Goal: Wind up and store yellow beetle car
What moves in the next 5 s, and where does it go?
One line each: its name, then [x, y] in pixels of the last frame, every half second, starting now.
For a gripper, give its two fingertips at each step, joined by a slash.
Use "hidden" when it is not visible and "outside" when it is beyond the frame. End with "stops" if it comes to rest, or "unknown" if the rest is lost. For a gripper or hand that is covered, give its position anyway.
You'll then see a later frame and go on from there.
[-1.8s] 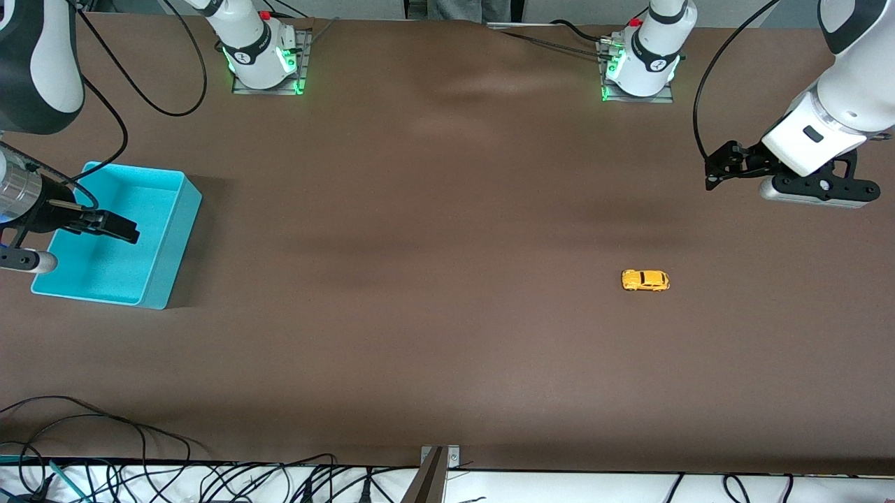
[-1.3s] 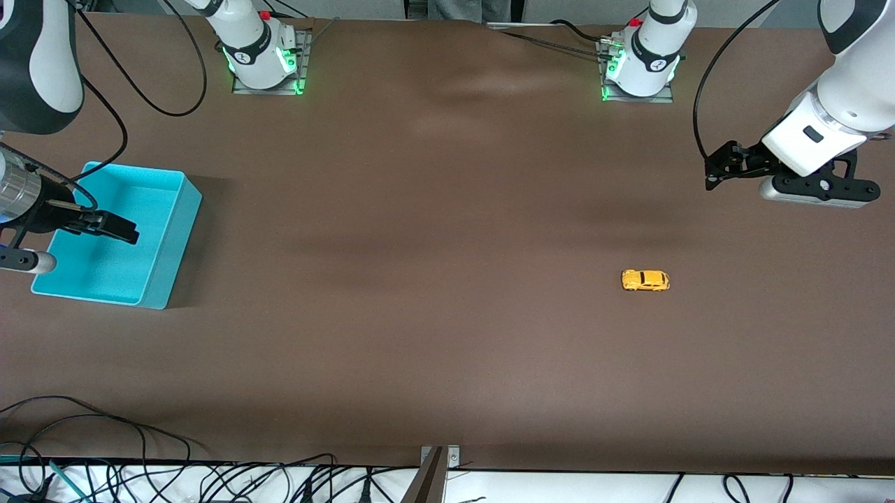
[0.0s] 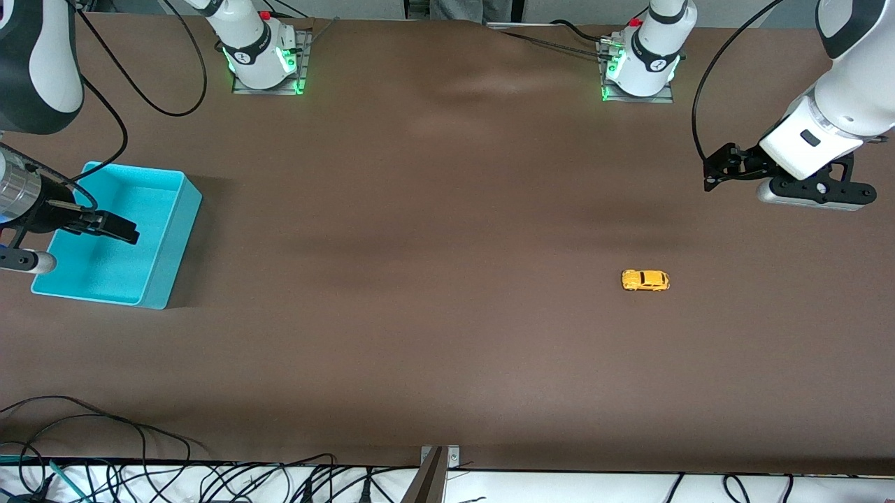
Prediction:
robot's left gripper: [708, 185]/[762, 191] [708, 185]/[761, 191] [693, 192]/[744, 199] [675, 216]/[722, 232] [663, 250]/[699, 279] [653, 260]/[673, 296] [643, 258]/[654, 294] [647, 256]/[651, 293] [643, 257]/[647, 291] [645, 266]/[647, 287] [646, 269]/[648, 285]

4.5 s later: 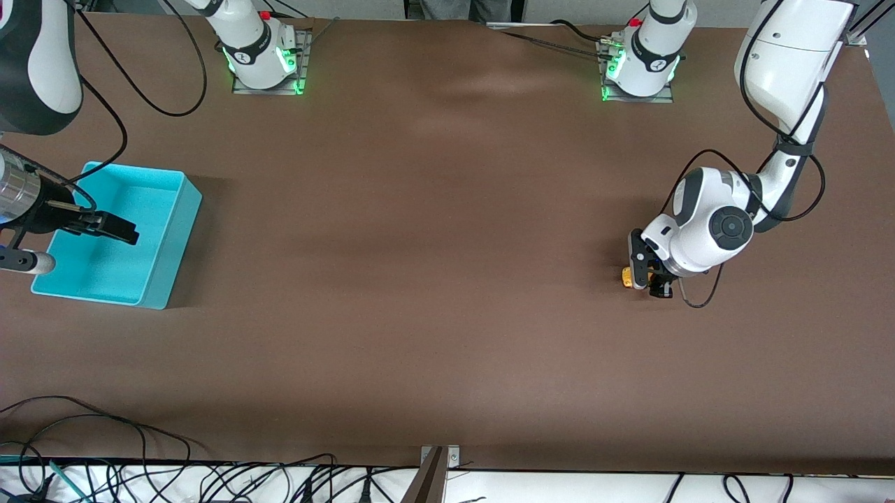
yellow beetle toy car: [645, 278] [649, 278] [663, 278] [697, 279] [713, 278] [717, 278] [649, 278] [481, 283] [283, 299] [189, 316] [189, 316]
robot's left gripper: [645, 267]/[647, 287] [646, 269]/[648, 285] [663, 270]/[665, 286] [699, 270]/[702, 287] [714, 270]/[716, 287] [720, 270]/[722, 287] [725, 262]/[730, 298] [729, 256]/[735, 294] [708, 246]/[717, 286] [700, 244]/[710, 284] [687, 240]/[708, 278]
robot's right gripper: [83, 230]/[133, 239] [83, 230]/[133, 239] [83, 230]/[132, 239] [83, 230]/[132, 239] [83, 230]/[132, 239] [83, 230]/[132, 239] [83, 230]/[132, 239] [83, 230]/[132, 239] [82, 231]/[132, 240] [83, 232]/[132, 241] [94, 250]/[144, 246]

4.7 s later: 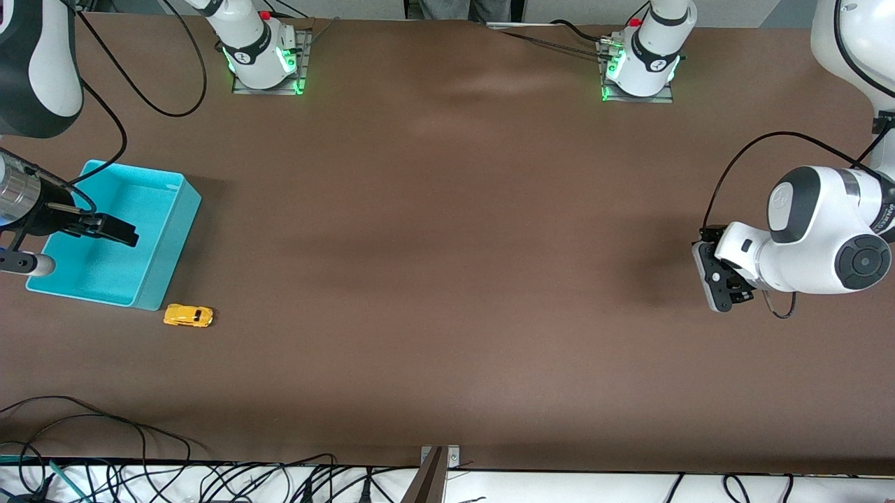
yellow beetle toy car: [189, 316] [189, 316] [189, 316] [189, 316] [189, 316] [189, 316] [181, 312] [165, 306] [143, 293] [114, 260] [127, 238]
robot's left gripper: [697, 244]/[710, 284] [680, 234]/[709, 270] [682, 213]/[729, 238] [715, 198]/[768, 213] [721, 184]/[779, 193] [723, 183]/[780, 193] [722, 184]/[779, 193] [720, 184]/[777, 194] [717, 183]/[774, 192] stops
robot's right gripper: [83, 232]/[133, 241] [110, 269]/[158, 254] [132, 310]/[168, 279] [150, 331]/[170, 294] [169, 329]/[184, 292] [178, 330]/[191, 294] [184, 323]/[190, 307] [172, 334]/[179, 317] [128, 296]/[138, 277] [103, 267]/[111, 250] [120, 244]/[126, 229]

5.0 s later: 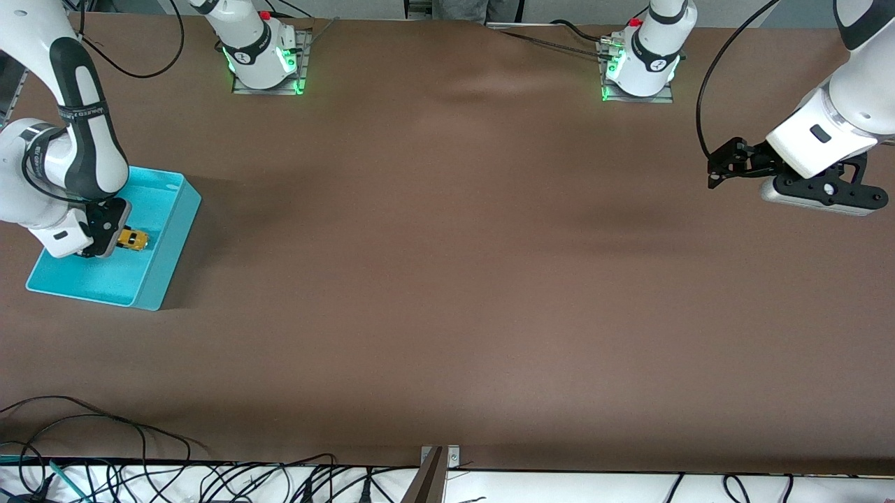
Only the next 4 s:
robot's right gripper: [120, 244]/[126, 229] [127, 241]/[133, 226] [128, 244]/[136, 227] [106, 261]/[122, 231] [47, 269]/[85, 235] [53, 258]/[104, 247] [74, 241]/[125, 238] [82, 222]/[133, 225] [81, 222]/[132, 226]

